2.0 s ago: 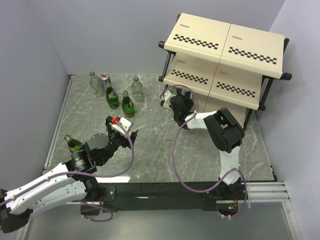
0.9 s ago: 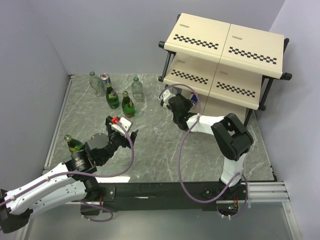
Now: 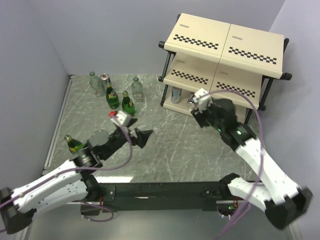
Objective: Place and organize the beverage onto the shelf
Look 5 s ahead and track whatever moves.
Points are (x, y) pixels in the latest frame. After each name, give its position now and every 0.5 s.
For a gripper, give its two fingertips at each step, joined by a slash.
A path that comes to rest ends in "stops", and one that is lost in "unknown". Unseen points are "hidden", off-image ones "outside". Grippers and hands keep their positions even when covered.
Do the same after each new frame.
robot's left gripper: (138, 119)/(153, 130) (174, 117)/(186, 124) (184, 103)/(197, 108) (187, 99)/(200, 104) (184, 107)/(197, 110) (184, 108)/(196, 110) (186, 104)/(197, 103) (185, 103)/(195, 101) (186, 102)/(196, 99) stops
robot's right gripper: (195, 115)/(204, 108) (204, 118)/(218, 108) (208, 117)/(224, 109) stops

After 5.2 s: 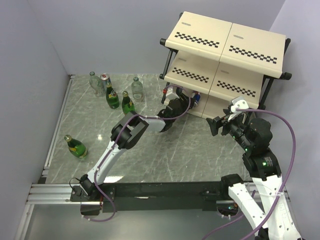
blue and silver drink can: (196, 99) (196, 100) (196, 103) (191, 114) (186, 125) (184, 126) hidden hidden (169, 140) (171, 133) (173, 132)
robot's left gripper: (189, 102)/(195, 100) (189, 104)/(194, 102) (187, 108)/(193, 106) (184, 117)/(190, 116) (179, 125)/(190, 125) (176, 122)/(189, 118) (175, 127)/(187, 124) (169, 130)/(178, 130) (161, 143)/(169, 147) (164, 134)/(171, 140) (166, 132)/(173, 139)
robot's right gripper: (207, 117)/(222, 109) (207, 117)/(222, 109) (207, 117)/(222, 109) (207, 118)/(222, 110) (207, 118)/(222, 110) (207, 118)/(222, 110) (207, 118)/(223, 110) (205, 120)/(220, 111) (188, 136)/(197, 125) (181, 131)/(188, 127) (176, 122)/(182, 123)

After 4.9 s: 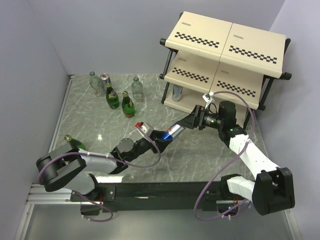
blue and silver drink can: (173, 132) (175, 128) (181, 128) (187, 131) (188, 125) (189, 125) (189, 125) (189, 125) (189, 125) (190, 123) (190, 120)
robot's left gripper: (166, 132)/(172, 139) (169, 130)/(175, 137) (163, 126)/(175, 137) (158, 129)/(171, 139) (156, 131)/(169, 140) (162, 129)/(175, 137) (178, 124)/(191, 133) (183, 122)/(195, 129) (185, 120)/(196, 127) (188, 119)/(195, 123) (188, 116)/(197, 120)
robot's right gripper: (178, 122)/(184, 123) (176, 122)/(180, 122) (182, 119)/(189, 113) (183, 126)/(191, 119) (183, 121)/(191, 114) (181, 120)/(193, 112) (199, 111)/(212, 100) (204, 118)/(215, 107) (205, 119)/(217, 108) (207, 120)/(217, 109) (208, 120)/(219, 110)

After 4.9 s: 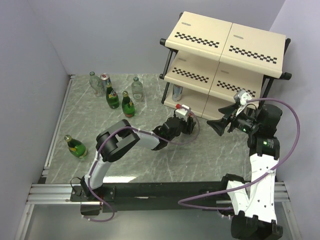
blue and silver drink can: (190, 122) (193, 106) (192, 104) (191, 101) hidden hidden hidden hidden (189, 97) stops
robot's left gripper: (188, 118)/(196, 122) (193, 102)/(201, 106) (190, 100)/(199, 104) (190, 97)/(198, 100) (189, 94)/(197, 97) (187, 93)/(196, 96) (185, 93)/(196, 95) (183, 94)/(196, 97) (180, 96)/(196, 101) (169, 107)/(184, 114) (136, 95)/(154, 99)
robot's right gripper: (208, 120)/(218, 109) (210, 121)/(221, 110) (212, 121)/(222, 110) (212, 122)/(223, 111) (213, 122)/(223, 111) (213, 122)/(223, 111) (213, 121)/(224, 111) (213, 121)/(224, 111) (214, 121)/(224, 111) (213, 124)/(224, 112) (201, 124)/(204, 120)

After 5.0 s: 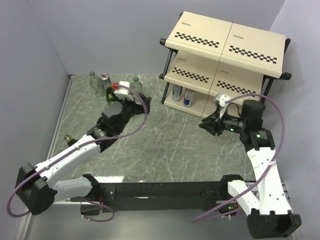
blue and silver drink can: (106, 83) (106, 83) (106, 83) (106, 83) (106, 83) (106, 83) (106, 83) (106, 83) (106, 83) (110, 83) (115, 77)
robot's left gripper: (132, 94)/(150, 97) (99, 66)/(115, 61) (100, 64)/(114, 61) (101, 71)/(114, 68) (99, 71)/(112, 69) (99, 74)/(112, 72) (101, 76)/(111, 75) (101, 77)/(112, 75) (101, 77)/(111, 76) (103, 76)/(112, 75) (110, 71)/(119, 70)
robot's right gripper: (199, 124)/(202, 120) (181, 124)/(183, 119) (182, 127)/(185, 121) stops

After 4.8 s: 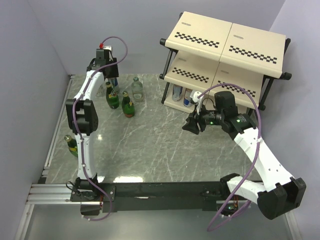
blue and silver drink can: (114, 82) (117, 70) (121, 61) (127, 63) (144, 92) (164, 122) (173, 134) stops
robot's left gripper: (108, 75)/(117, 74) (111, 62)/(121, 62) (114, 51)/(125, 51) (119, 51)/(130, 52) (135, 80)/(145, 83) (164, 113)/(171, 119) (171, 125)/(178, 132) (173, 124)/(180, 131) (168, 117)/(181, 128) (145, 130)/(159, 139) (143, 142)/(155, 151)
robot's right gripper: (182, 127)/(186, 120) (183, 127)/(186, 120) (183, 127)/(186, 120) (184, 126)/(188, 119) (189, 125)/(193, 116) (187, 134)/(191, 123) (188, 132)/(191, 121) (188, 132)/(192, 121) (188, 133)/(192, 122) (179, 132)/(186, 121) (170, 134)/(179, 124)

